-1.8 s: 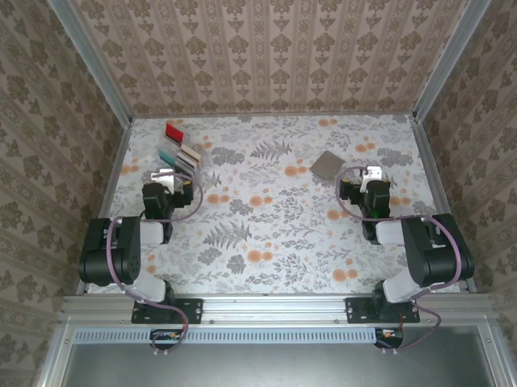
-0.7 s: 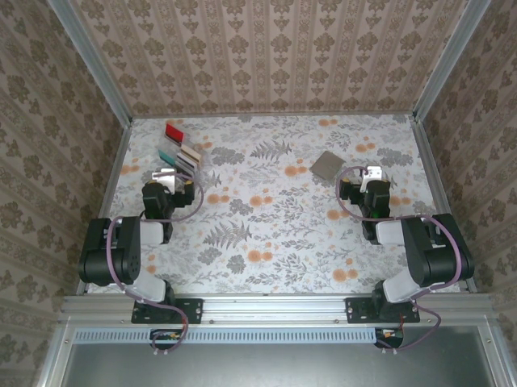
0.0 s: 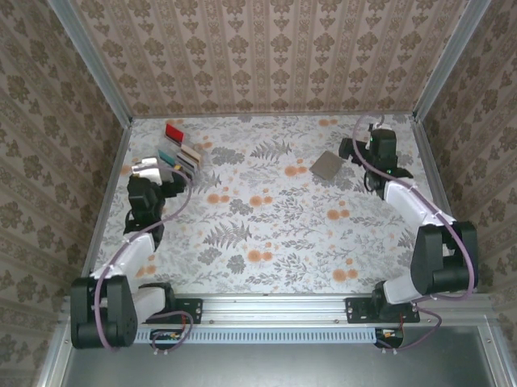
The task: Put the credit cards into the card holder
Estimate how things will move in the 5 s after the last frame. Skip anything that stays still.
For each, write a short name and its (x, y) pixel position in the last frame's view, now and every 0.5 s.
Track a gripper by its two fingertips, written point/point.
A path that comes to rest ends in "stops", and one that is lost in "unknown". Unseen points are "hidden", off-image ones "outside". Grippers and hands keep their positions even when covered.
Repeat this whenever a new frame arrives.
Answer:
grey-brown card holder wallet: (327, 165) (327, 166) (322, 171) (293, 207) (275, 229) stops
robot's left gripper: (146, 171)/(176, 168) (172, 184)/(192, 172) (203, 186)/(225, 178) (211, 192)/(230, 185) (238, 213)/(255, 209) (258, 223)/(271, 220) (264, 226)/(272, 223) (265, 226)/(271, 224) (269, 224)/(269, 223) stops
robot's right gripper: (348, 144)/(375, 151) (329, 154)/(342, 161) (316, 159)/(327, 165) (271, 214)/(281, 214) (280, 214)/(288, 215) (284, 223)/(290, 225) (283, 228)/(288, 230) (284, 228)/(289, 229) (283, 224)/(290, 226) (276, 228)/(286, 229) (290, 225)/(292, 225)

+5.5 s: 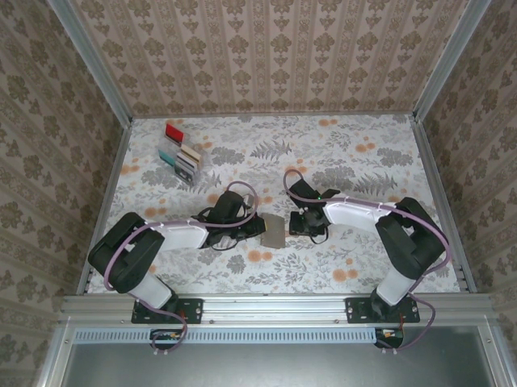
robot's left gripper: (264, 227)/(265, 227) (264, 228)/(264, 228) (264, 228)/(264, 228) (263, 228)/(264, 228) (247, 226)/(260, 223) (189, 203)/(204, 192) (161, 183)/(173, 168) (190, 145)/(198, 137) (204, 146)/(213, 140) stops
robot's right gripper: (295, 231)/(303, 232) (298, 234)/(306, 234) (284, 224)/(287, 224) (289, 235)/(292, 234) (283, 228)/(291, 228) (251, 192)/(262, 191) (224, 174)/(235, 173) (238, 179)/(249, 179) (261, 181)/(273, 181) (265, 187)/(277, 187) (267, 188)/(279, 188)

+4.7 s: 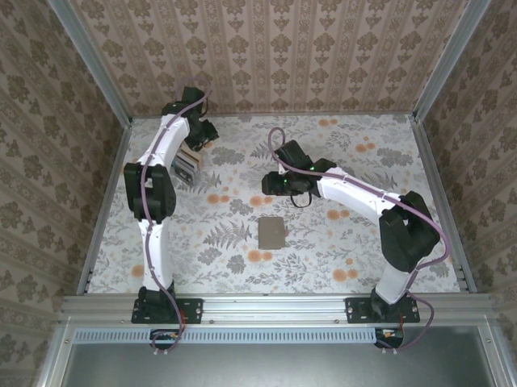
clear stand with cards: (181, 156) (181, 156) (181, 156) (182, 156) (184, 156) (188, 156) (200, 157) (216, 160) (221, 161) stops
black credit card: (183, 173) (183, 173) (183, 173) (183, 173) (186, 173) (190, 173) (200, 175) (216, 179) (220, 180) stops
robot's left gripper: (204, 146)/(213, 140) (201, 148)/(210, 143) (199, 147)/(209, 141) (199, 151)/(208, 146) (200, 151)/(207, 147) (206, 151)/(211, 149) (217, 155)/(221, 153) (240, 163)/(245, 162) (233, 150)/(242, 146) (198, 169)/(209, 164) (185, 181)/(197, 176)
robot's right gripper: (266, 188)/(278, 188) (268, 190)/(280, 190) (269, 192)/(281, 192) (269, 192)/(281, 192) (269, 192)/(281, 192) (269, 192)/(282, 192) (272, 193)/(284, 194) (278, 192)/(289, 193) (271, 177)/(281, 178) (245, 160)/(255, 161) (242, 161)/(249, 161)

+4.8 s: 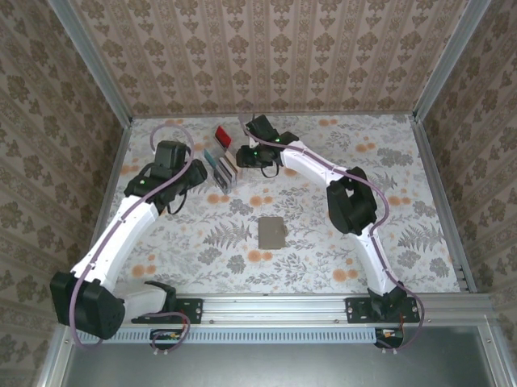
clear stand with cards: (223, 161) (223, 161) (231, 161) (246, 168) (261, 174) (271, 178) stops
black credit card: (221, 181) (221, 181) (226, 181) (245, 188) (263, 195) (274, 199) stops
robot's left gripper: (187, 176)/(199, 170) (184, 185)/(196, 179) (184, 187)/(196, 181) (193, 185)/(204, 179) (209, 187)/(220, 182) (211, 191)/(225, 186) (210, 194)/(227, 187) (209, 200)/(225, 192) stops
robot's right gripper: (241, 162)/(249, 162) (243, 162)/(248, 161) (251, 165)/(252, 164) (286, 176)/(287, 176) (295, 177)/(297, 175) (290, 169)/(298, 165) (272, 187)/(279, 181) (268, 199)/(275, 193) (271, 199)/(278, 192) (274, 197)/(279, 190) (274, 195)/(279, 189)

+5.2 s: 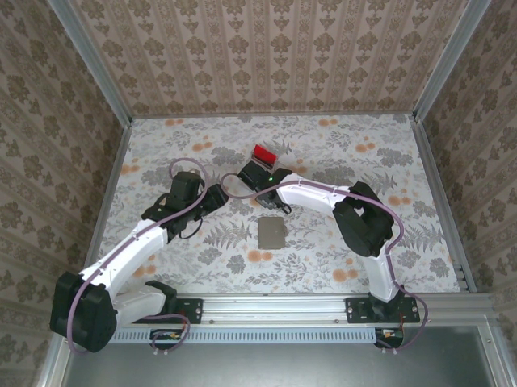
clear stand with cards: (271, 178) (271, 178) (271, 178) (271, 177) (271, 177) (272, 176) (279, 171) stops
robot's right gripper: (275, 194)/(279, 189) (275, 191)/(280, 185) (272, 194)/(279, 187) (276, 197)/(283, 189) (278, 194)/(283, 187) (279, 191)/(283, 186) (280, 188)/(281, 186) stops

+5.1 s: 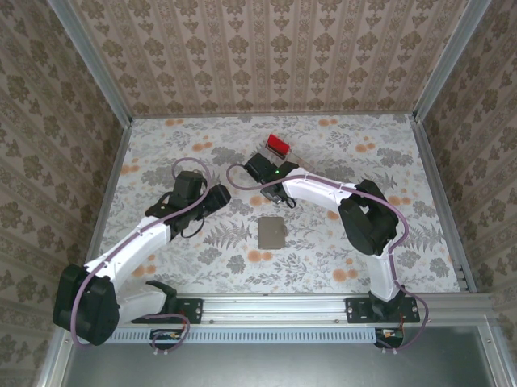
black credit card: hidden (285, 189) (285, 187) (285, 183) (269, 176) (258, 173) (257, 172) (257, 171) (257, 171) (257, 173) (253, 174)
robot's left gripper: (210, 204)/(225, 195) (210, 204)/(225, 195) (211, 204)/(226, 195) (212, 204)/(228, 195) (232, 191)/(245, 180) (244, 171)/(252, 160) (253, 166)/(256, 159) (254, 162)/(254, 161) (254, 160)/(254, 160) (253, 162)/(254, 159) (248, 167)/(248, 167)
robot's right gripper: (282, 185)/(283, 184) (283, 182)/(283, 182) (284, 182)/(284, 181) (288, 174)/(288, 174) (273, 172)/(273, 172) (265, 168)/(265, 168) (264, 167)/(264, 167) (264, 168)/(264, 168) (259, 167)/(262, 170) (262, 169)/(264, 170) (275, 165)/(275, 165)

